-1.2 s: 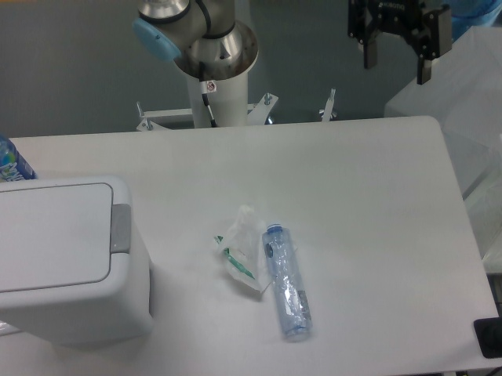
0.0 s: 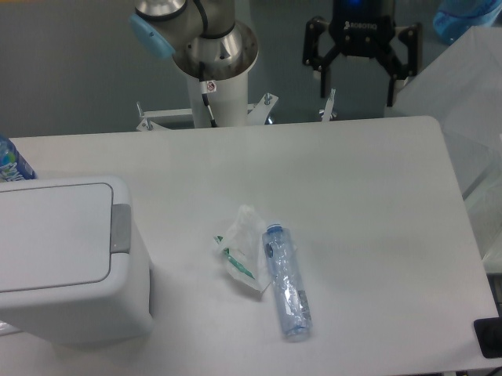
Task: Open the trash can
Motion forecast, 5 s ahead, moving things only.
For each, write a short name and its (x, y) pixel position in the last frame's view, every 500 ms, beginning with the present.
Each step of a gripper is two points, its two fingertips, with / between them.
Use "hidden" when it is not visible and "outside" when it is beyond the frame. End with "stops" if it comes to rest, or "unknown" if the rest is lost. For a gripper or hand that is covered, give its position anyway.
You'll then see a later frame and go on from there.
gripper: (382, 124)/(322, 114) (328, 169)/(263, 164) (279, 197)/(215, 191) (234, 234)/(169, 230) (193, 248)/(129, 243) (181, 260)/(117, 257) (178, 260)/(116, 257) stops

